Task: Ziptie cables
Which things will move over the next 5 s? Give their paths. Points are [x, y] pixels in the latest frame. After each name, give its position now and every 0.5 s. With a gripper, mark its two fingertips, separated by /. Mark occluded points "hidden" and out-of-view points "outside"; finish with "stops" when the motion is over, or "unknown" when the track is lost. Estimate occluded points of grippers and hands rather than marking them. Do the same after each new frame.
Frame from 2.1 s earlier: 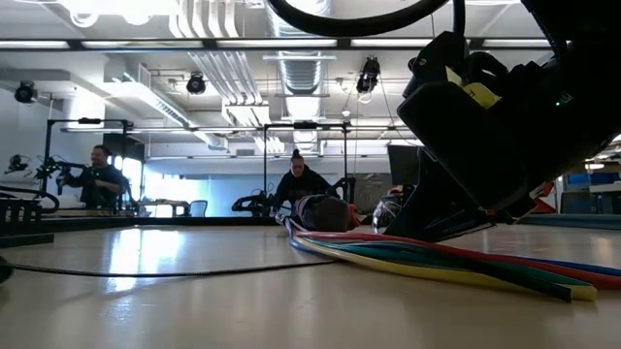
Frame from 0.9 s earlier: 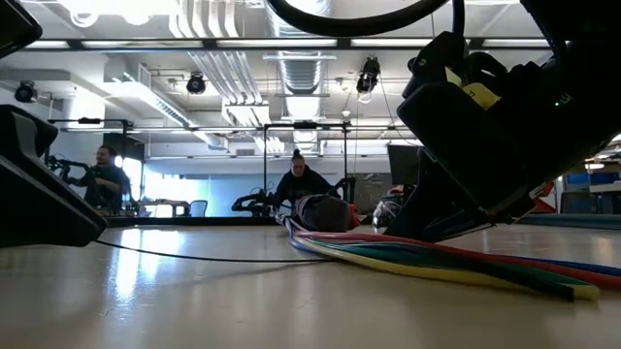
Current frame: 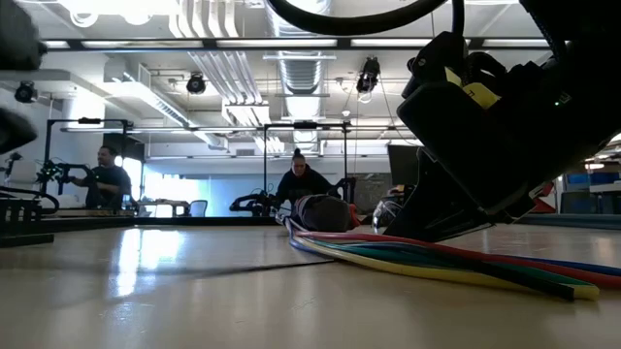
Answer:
black zip tie: [244, 269] [243, 270] [243, 270] [243, 270] [243, 270] [243, 271] [243, 272] [250, 270] [263, 266] [276, 261] [283, 258]
left gripper: [35, 131]/[29, 141] [27, 165]/[10, 244] [87, 239]/[44, 286] [107, 208]/[57, 243] [119, 203]/[68, 237] [135, 249]/[85, 283] [125, 252]/[78, 287] [119, 254]/[73, 289] [160, 251]/[116, 286] [201, 247]/[159, 283] [208, 239]/[171, 271]

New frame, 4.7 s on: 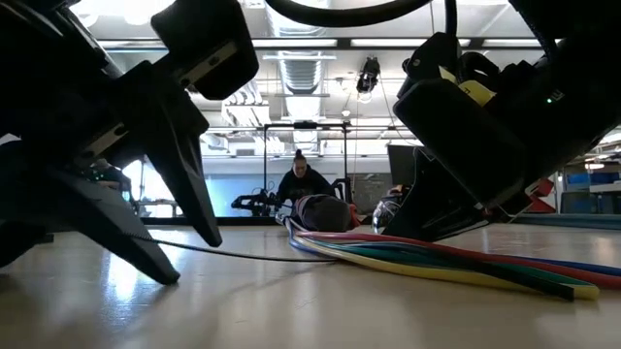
black zip tie: [281, 259] [284, 258] [285, 257] [286, 257] [289, 254] [285, 250] [284, 252] [289, 247] [286, 189] [294, 184] [295, 165]
multicolored cable bundle: [388, 250] [388, 250] [388, 250] [388, 250] [388, 250] [388, 250] [388, 250] [386, 247] [374, 238] [361, 256] [361, 235]
left gripper: [217, 245]/[177, 281] [202, 236]/[168, 264] [190, 228]/[162, 250] [192, 224]/[169, 242] [203, 209]/[185, 224] [211, 199]/[195, 211] [219, 191]/[209, 200] [236, 183]/[226, 191] [252, 186]/[241, 195] [267, 208]/[256, 216] [291, 197]/[279, 205]
right gripper: [380, 236]/[392, 241] [380, 236]/[392, 241] [380, 236]/[392, 241] [380, 236]/[392, 241] [380, 236]/[392, 241] [380, 236]/[392, 241] [370, 228]/[380, 234] [342, 198]/[350, 207] [307, 129]/[313, 139] [316, 128]/[323, 138] [302, 122]/[310, 132]

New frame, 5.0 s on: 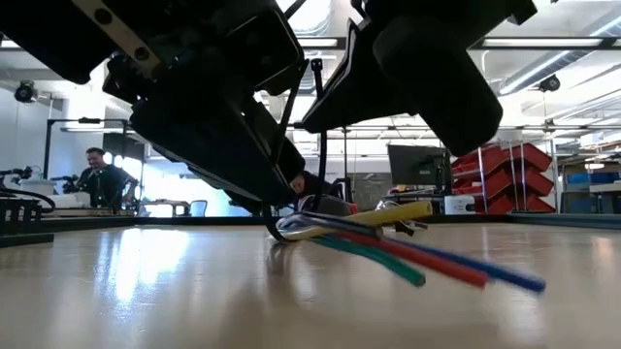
black zip tie: [295, 165] [298, 165] [301, 162] [309, 159] [322, 157] [335, 155] [339, 165] [340, 169] [341, 169] [342, 172] [352, 193]
multicolored cable bundle: [361, 235] [362, 242] [364, 237] [370, 225] [378, 215] [386, 204] [391, 209] [392, 213] [392, 219] [395, 233] [396, 246]
left gripper: [291, 197]/[279, 205] [293, 197]/[282, 205] [296, 195]/[286, 204] [308, 188]/[298, 197] [324, 177]/[315, 187] [340, 167]/[333, 177] [344, 166]/[337, 176] [345, 168]/[338, 178] [347, 168]/[341, 181] [337, 140]/[336, 169] [332, 125]/[328, 154]
right gripper: [302, 122]/[310, 132] [301, 128]/[309, 138] [302, 129]/[310, 138] [307, 124]/[315, 133] [315, 120]/[323, 129] [323, 115]/[331, 125] [329, 131]/[337, 141] [330, 138]/[338, 148] [330, 138]/[338, 148] [331, 140]/[338, 150] [332, 167]/[341, 177]

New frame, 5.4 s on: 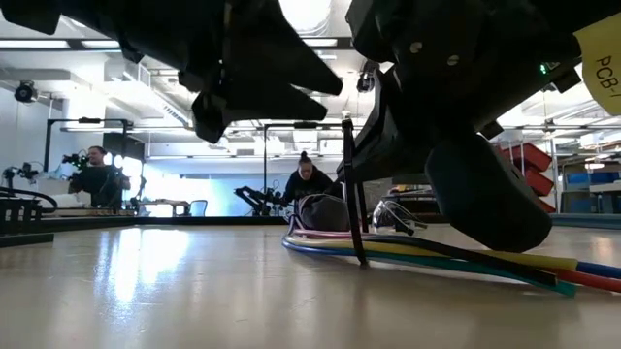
left gripper: [341, 89]/[326, 114] [362, 104]/[341, 135] [358, 117]/[344, 138] [354, 129]/[347, 142] [355, 131]/[350, 142] [358, 131]/[353, 142] [369, 118]/[364, 128] [373, 113]/[368, 123] [372, 113]/[367, 123] [368, 111]/[363, 122] [363, 103]/[356, 118]
right gripper: [337, 172]/[345, 181] [337, 172]/[345, 181] [338, 173]/[346, 182] [338, 174]/[346, 183] [358, 142]/[370, 153] [381, 101]/[399, 116] [378, 117]/[404, 124] [374, 115]/[399, 118] [369, 107]/[384, 111] [363, 104]/[372, 110] [359, 102]/[368, 110]

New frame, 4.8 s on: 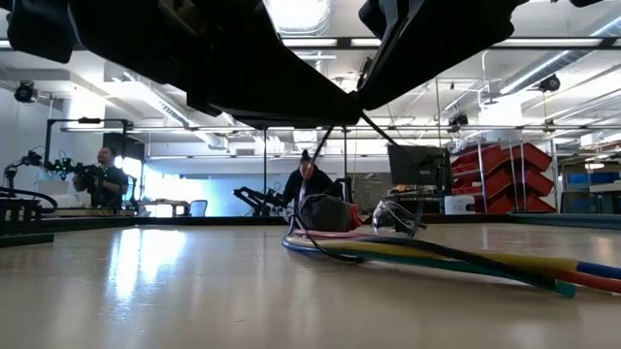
left gripper: [362, 109]/[357, 121] [365, 95]/[355, 114] [363, 101]/[354, 119] [360, 112]/[354, 126] [357, 117]/[352, 130] [355, 113]/[350, 126] [353, 110]/[348, 123] [357, 106]/[351, 121] [360, 101]/[353, 116] stops
right gripper: [358, 102]/[368, 110] [361, 102]/[369, 110] [366, 99]/[374, 106] [371, 95]/[380, 102] [370, 95]/[378, 102] [358, 103]/[366, 111] [346, 111]/[353, 119] [355, 105]/[364, 113] [360, 91]/[370, 98] [354, 93]/[364, 101] [349, 96]/[357, 103]

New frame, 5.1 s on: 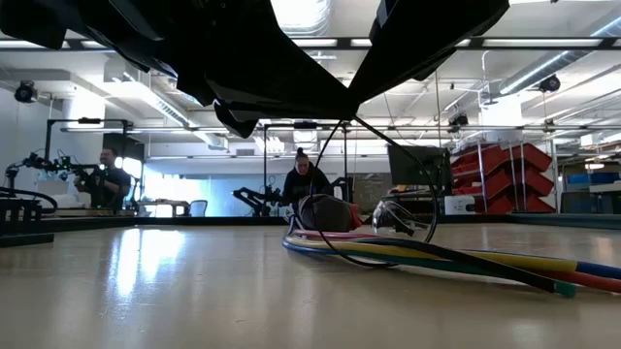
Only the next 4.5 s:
black zip tie: [370, 188] [379, 190] [388, 192] [398, 194] [382, 147] [371, 133] [249, 171] [170, 194] [138, 251] [107, 308]
multicolored cable bundle: [396, 248] [396, 248] [396, 247] [396, 246] [392, 214] [387, 205] [288, 225] [212, 243] [196, 246] [189, 244]
left gripper: [359, 102]/[353, 116] [363, 116]/[357, 131] [367, 131]/[361, 145] [371, 145]/[365, 159] [370, 151]/[364, 165] [364, 158]/[357, 172] [253, 175]/[243, 190] [151, 208]/[138, 221] [78, 250]/[63, 259] [25, 275]/[10, 283]
right gripper: [347, 96]/[356, 104] [356, 89]/[365, 96] [365, 81]/[374, 88] [374, 74]/[383, 80] [406, 19]/[415, 21] [425, 0]/[435, 0] [435, 5]/[445, 10] [384, 69]/[397, 81] [313, 176]/[327, 183] [279, 241]/[291, 243]

